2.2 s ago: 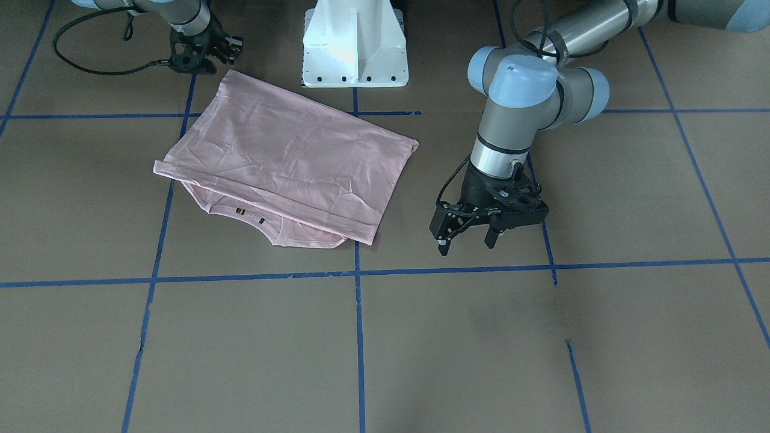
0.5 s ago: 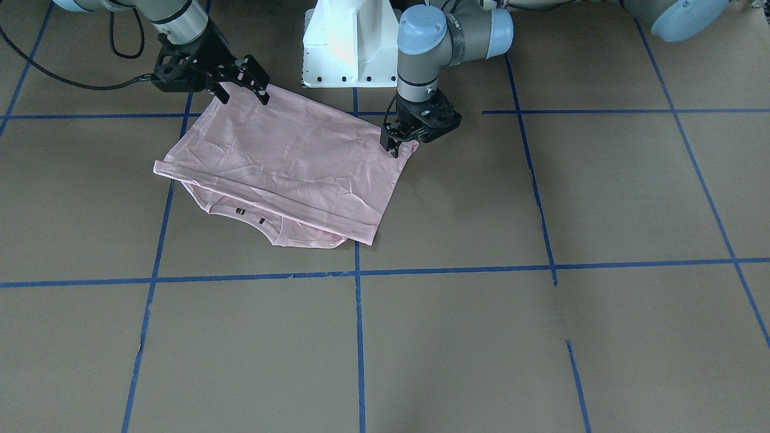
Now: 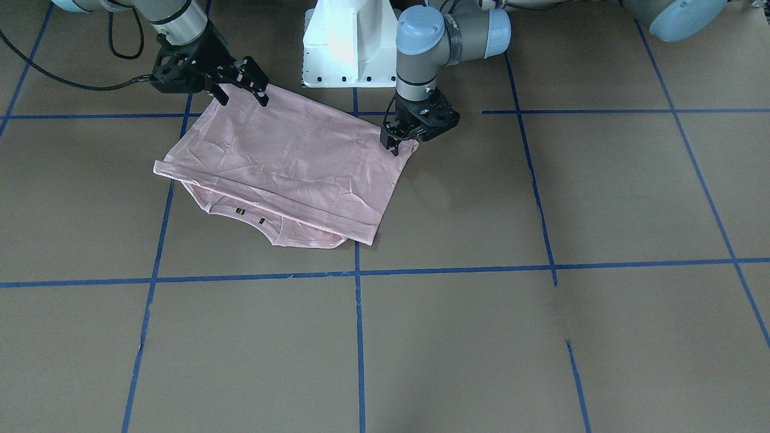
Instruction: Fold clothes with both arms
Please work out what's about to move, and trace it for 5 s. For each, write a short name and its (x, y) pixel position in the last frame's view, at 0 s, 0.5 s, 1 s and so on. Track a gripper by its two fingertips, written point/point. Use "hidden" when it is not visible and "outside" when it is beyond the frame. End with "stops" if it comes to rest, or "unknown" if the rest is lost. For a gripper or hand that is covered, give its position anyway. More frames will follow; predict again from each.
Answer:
pink T-shirt: (290, 161) (290, 161) (290, 161) (291, 163) (293, 169) (327, 204) (346, 229) (354, 247) (357, 254) stops
robot's left gripper: (425, 139)/(394, 154) (423, 139)/(396, 153) (412, 146)/(405, 149) (409, 148)/(408, 148) (424, 171)/(424, 172) (437, 234)/(437, 235) (455, 295)/(454, 295) (437, 340)/(436, 340) (435, 355)/(434, 356) (446, 344)/(421, 349) (473, 278)/(435, 284)
robot's right gripper: (266, 104)/(229, 104) (265, 105)/(228, 104) (264, 106)/(227, 106) (262, 108)/(225, 107) (261, 108)/(224, 108) (257, 112)/(220, 111) (254, 116)/(217, 114) (252, 120)/(215, 117) (252, 121)/(216, 118) (251, 126)/(214, 122) (257, 129)/(220, 127)

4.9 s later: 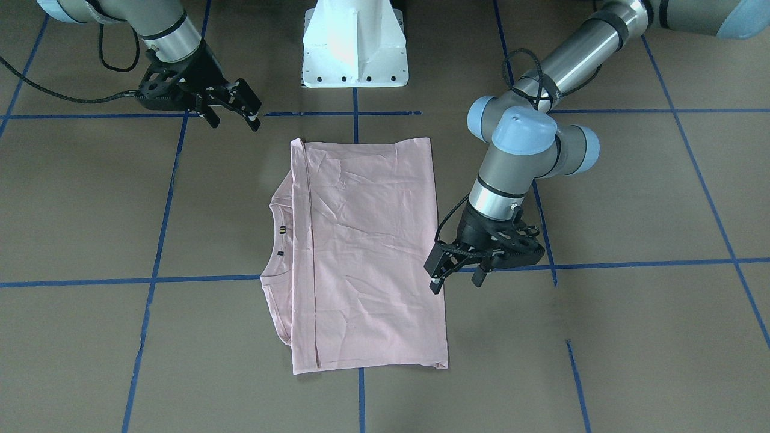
robot's left gripper: (472, 292)/(432, 298) (464, 208)/(427, 217) (440, 149)/(409, 163) (442, 137)/(413, 152) (442, 133)/(414, 149) (437, 139)/(417, 150) (427, 144)/(421, 147) stops
robot's right gripper: (255, 129)/(218, 126) (258, 130)/(221, 128) (259, 131)/(222, 128) (263, 131)/(226, 129) (263, 132)/(226, 130) (261, 134)/(224, 132) (259, 138)/(222, 135) (258, 139)/(221, 136) (270, 139)/(233, 134) (300, 142)/(264, 131) (317, 155)/(283, 140)

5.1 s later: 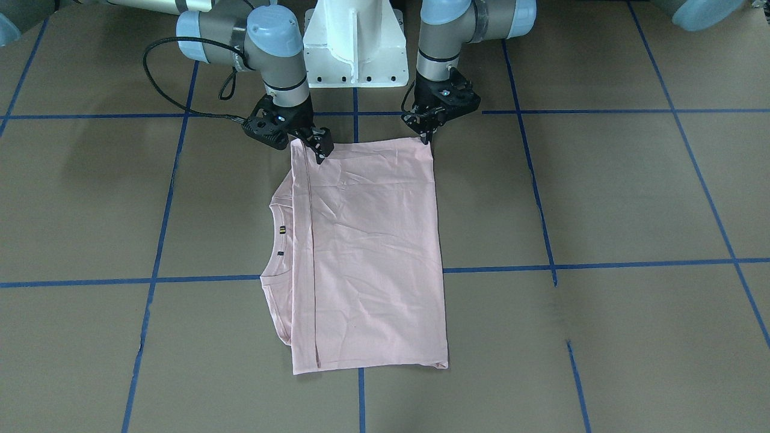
pink T-shirt: (359, 256) (359, 256) (359, 256) (359, 256) (359, 255) (358, 254) (357, 254) (360, 240) (365, 205) (365, 209) (365, 213)
robot's left gripper: (425, 144)/(424, 144) (425, 144)/(424, 144) (425, 144)/(425, 144) (425, 144)/(425, 144) (425, 144)/(424, 144) (425, 143)/(424, 144) (424, 142)/(423, 142) (422, 123)/(421, 123) (420, 88)/(419, 88) (418, 82)/(417, 82) (418, 110)/(418, 110)
robot's right gripper: (319, 159)/(286, 144) (322, 166)/(290, 150) (322, 164)/(290, 148) (321, 163)/(290, 148) (313, 161)/(300, 155) (312, 160)/(303, 155) (310, 159)/(308, 158) (311, 149)/(309, 148) (309, 118)/(306, 117) (312, 112)/(310, 112) (316, 144)/(313, 143)

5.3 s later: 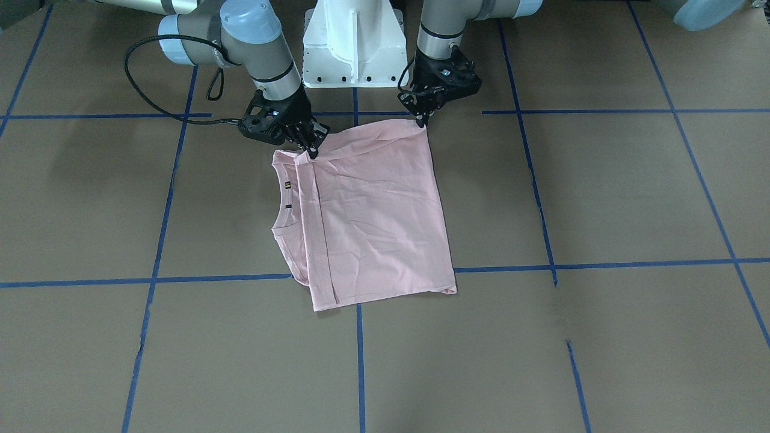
pink T-shirt: (366, 215) (365, 225) (365, 235) (365, 252) (362, 260) stops
robot's left gripper: (420, 125)/(420, 126) (426, 139)/(425, 139) (427, 147)/(426, 147) (448, 222)/(447, 222) (487, 277)/(470, 285) (511, 274)/(473, 289) (589, 271)/(543, 277) (725, 246)/(667, 241) outside outside outside
robot's right gripper: (316, 154)/(313, 154) (309, 166)/(307, 166) (315, 189)/(312, 188) (322, 260)/(319, 259) (333, 322)/(321, 316) (324, 351)/(281, 333) (214, 344)/(160, 338) (63, 274)/outside outside outside outside

